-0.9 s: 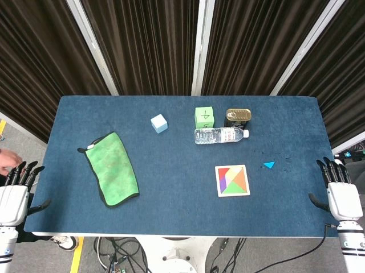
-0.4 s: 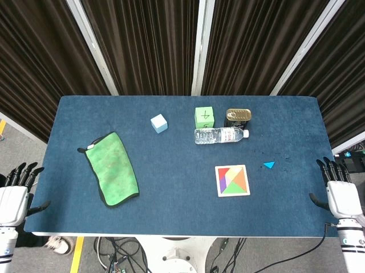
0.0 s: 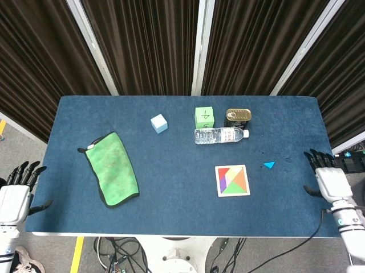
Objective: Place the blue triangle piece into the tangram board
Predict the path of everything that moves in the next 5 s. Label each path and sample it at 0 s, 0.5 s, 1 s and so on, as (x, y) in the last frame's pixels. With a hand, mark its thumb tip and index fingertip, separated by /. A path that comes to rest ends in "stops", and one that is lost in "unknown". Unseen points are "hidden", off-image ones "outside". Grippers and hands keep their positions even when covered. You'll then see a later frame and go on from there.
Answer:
blue triangle piece: (269, 165) (269, 165) (269, 165) (269, 165) (269, 165) (269, 166) (268, 164) (254, 165) (241, 169) (237, 170) (237, 170)
right robot hand: (304, 186)/(304, 152) (286, 176)/(278, 146) (278, 174)/(270, 150) (272, 172)/(266, 155) (271, 170)/(267, 160) (271, 170)/(267, 162) (270, 169)/(266, 160) (256, 170)/(252, 160) (243, 173)/(239, 165) (239, 174)/(235, 166) (239, 174)/(235, 167)

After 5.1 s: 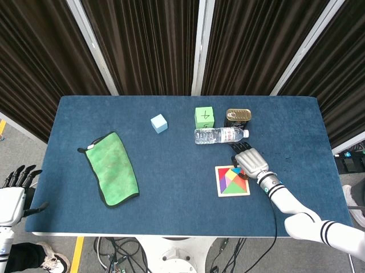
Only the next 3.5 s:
right robot hand: (239, 174)/(236, 167) (239, 172)/(234, 162) (236, 170)/(231, 165) (235, 170)/(231, 169) (237, 170)/(233, 170) (245, 168)/(239, 164) (279, 177)/(275, 157) (310, 194)/(315, 160)

